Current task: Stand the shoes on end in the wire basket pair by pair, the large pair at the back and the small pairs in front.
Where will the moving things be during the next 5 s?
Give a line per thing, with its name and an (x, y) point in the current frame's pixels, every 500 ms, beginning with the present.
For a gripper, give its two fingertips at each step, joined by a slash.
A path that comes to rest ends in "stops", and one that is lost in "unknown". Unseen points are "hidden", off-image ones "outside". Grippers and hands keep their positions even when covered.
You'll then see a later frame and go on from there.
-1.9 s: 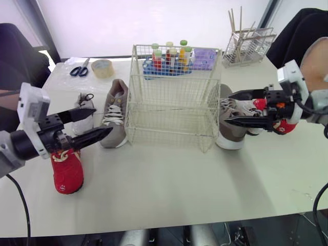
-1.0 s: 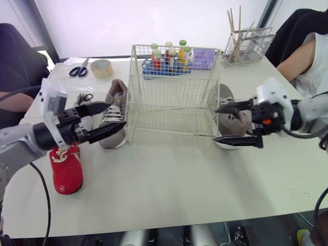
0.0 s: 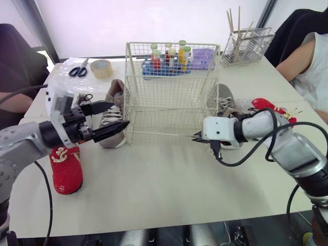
large grey sneaker: (229, 117) (229, 117) (229, 117) (229, 117) (229, 117) (229, 117) (228, 117) (219, 92) (202, 29) (170, 41) (141, 65)
left gripper: (115, 104)/(130, 121) (115, 104)/(131, 121) (114, 103)/(130, 121) (116, 100)/(132, 119) (124, 98)/(138, 116) (133, 97)/(145, 115) (134, 98)/(145, 116) (129, 88)/(141, 105) (119, 65)/(129, 79) (110, 66)/(120, 77) (102, 71)/(112, 79)
right gripper: (194, 135)/(192, 140) (200, 130)/(199, 135) (204, 132)/(203, 138) (197, 130)/(202, 147) (239, 81)/(225, 107) (244, 117)/(227, 127) (238, 123)/(225, 133) (238, 97)/(232, 104) (243, 29)/(234, 37) (216, 32)/(211, 43) (188, 48)/(188, 59)

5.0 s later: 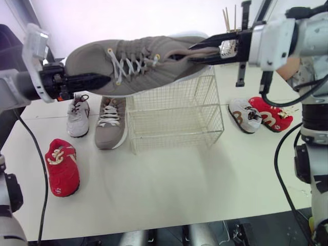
large grey sneaker: (141, 65) (152, 56) (167, 34) (168, 31) (167, 31) (191, 33) (198, 40) (194, 50) (189, 60) (193, 64) (197, 65)
left gripper: (102, 71)/(112, 79) (110, 64)/(119, 70) (122, 53)/(131, 56) (127, 55)/(136, 57) (125, 76)/(138, 80) (114, 87)/(128, 95) (109, 90)/(124, 101) (108, 88)/(124, 100) (107, 86)/(125, 99) (90, 79)/(108, 87) (82, 77)/(98, 82)
right gripper: (188, 48)/(188, 59) (199, 32)/(196, 59) (204, 46)/(197, 45) (187, 20)/(179, 13) (191, 15)/(183, 11) (202, 19)/(195, 25) (210, 18)/(204, 34) (217, 15)/(210, 39) (224, 11)/(217, 45) (203, 23)/(204, 66) (187, 38)/(192, 85)

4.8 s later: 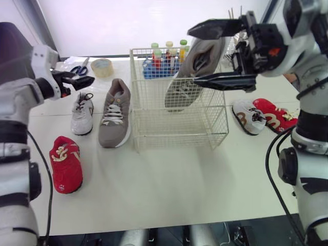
large grey sneaker: (115, 114) (111, 110) (107, 107) (106, 19) (151, 7) (172, 22) (171, 34) (169, 40) (165, 45) (162, 49) (160, 51)
left gripper: (77, 74)/(95, 79) (90, 81)/(102, 86) (104, 88)/(109, 94) outside (152, 0)/(159, 0) (151, 0)/(160, 0) (146, 0)/(164, 3) (138, 16)/(160, 22) (130, 43)/(151, 50) (121, 70)/(142, 78) (125, 84)/(141, 97)
right gripper: (187, 33)/(193, 81) (187, 45)/(190, 91) (188, 57)/(187, 102) (187, 55)/(186, 99) (190, 57)/(186, 100) (193, 58)/(186, 102) (194, 58)/(187, 103) (196, 57)/(189, 100) (199, 55)/(191, 96) (202, 52)/(193, 93) (236, 73)/(219, 97)

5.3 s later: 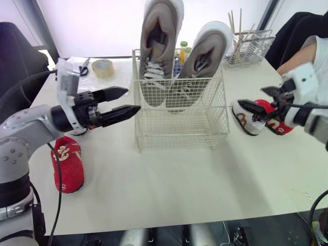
large grey sneaker: (160, 51) (160, 51) (160, 51) (160, 51) (159, 51) (157, 53) (155, 59) stops
small white shoe: (249, 117) (249, 117) (249, 117) (251, 113) (250, 63) (226, 15) (182, 52) (175, 73) (186, 60) (173, 80) (173, 78)
left gripper: (129, 90)/(141, 107) (132, 98)/(144, 116) (135, 101)/(149, 120) (133, 99)/(148, 117) (133, 89)/(148, 106) (134, 81)/(149, 96) (131, 79)/(148, 95) (139, 73)/(153, 85) (138, 89)/(147, 100) (138, 72)/(147, 78) (141, 74)/(149, 77)
right gripper: (260, 89)/(237, 101) (259, 114)/(242, 125) (258, 116)/(245, 127) (259, 113)/(251, 123) (258, 63)/(251, 71) (239, 15)/(231, 22) (213, 53)/(200, 67) (209, 68)/(197, 85) (219, 53)/(207, 70) (202, 72)/(198, 86) (200, 72)/(198, 85)

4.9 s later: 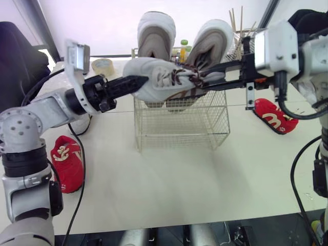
small white shoe: (172, 80) (174, 71) (175, 63) (177, 54) (178, 51) (202, 56) (216, 72) (210, 92) (207, 96) (207, 97) (204, 97)
left gripper: (141, 75)/(149, 78) (142, 71)/(149, 72) (143, 67)/(150, 66) (143, 63)/(150, 60) (147, 79)/(157, 82) (141, 91)/(153, 98) (136, 94)/(148, 102) (135, 92)/(148, 100) (136, 89)/(150, 97) (135, 89)/(149, 98) (73, 76)/(93, 79)
right gripper: (200, 73)/(198, 88) (201, 65)/(197, 73) (201, 57)/(195, 58) (202, 49)/(194, 43) (198, 42)/(193, 45) (215, 47)/(212, 54) (225, 63)/(221, 72) (219, 80)/(214, 92) (215, 79)/(212, 99) (231, 69)/(226, 91) (213, 50)/(215, 89)

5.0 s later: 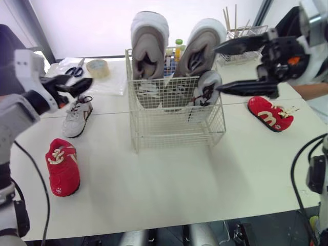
white wire basket: (174, 100) (178, 100) (180, 100) (178, 100) (176, 100) (176, 100) (179, 100) (181, 100) (185, 101) (187, 103) (186, 105)
large grey sneaker: (194, 66) (198, 66) (200, 66) (198, 66) (196, 66) (195, 66) (198, 66) (200, 67) (204, 68) (205, 72) (203, 73)
large grey sneaker: (149, 59) (154, 59) (156, 59) (154, 59) (152, 59) (153, 59) (156, 59) (159, 58) (164, 61) (166, 65) (164, 67)
small white shoe: (204, 97) (209, 97) (211, 98) (209, 98) (207, 97) (206, 97) (209, 98) (211, 98) (214, 100) (215, 102) (213, 103)
small white shoe: (77, 116) (80, 115) (83, 114) (77, 82) (72, 49) (84, 37) (122, 54) (160, 71) (157, 76) (159, 82) (159, 91)
left gripper: (73, 76)/(93, 79) (79, 99)/(84, 104) (82, 106)/(86, 109) (69, 70)/(74, 72) (56, 33)/(62, 36) (64, 20)/(71, 23) (104, 44)/(112, 46) (143, 67)/(152, 69) (141, 79)/(149, 82) (144, 85)/(152, 87) (144, 89)/(154, 96)
right gripper: (213, 50)/(215, 89) (178, 83)/(187, 124) (177, 86)/(185, 127) (174, 85)/(181, 124) (171, 84)/(178, 121) (170, 83)/(177, 118) (175, 80)/(181, 116) (179, 77)/(184, 113) (180, 77)/(186, 113) (180, 76)/(186, 112) (179, 75)/(183, 111)

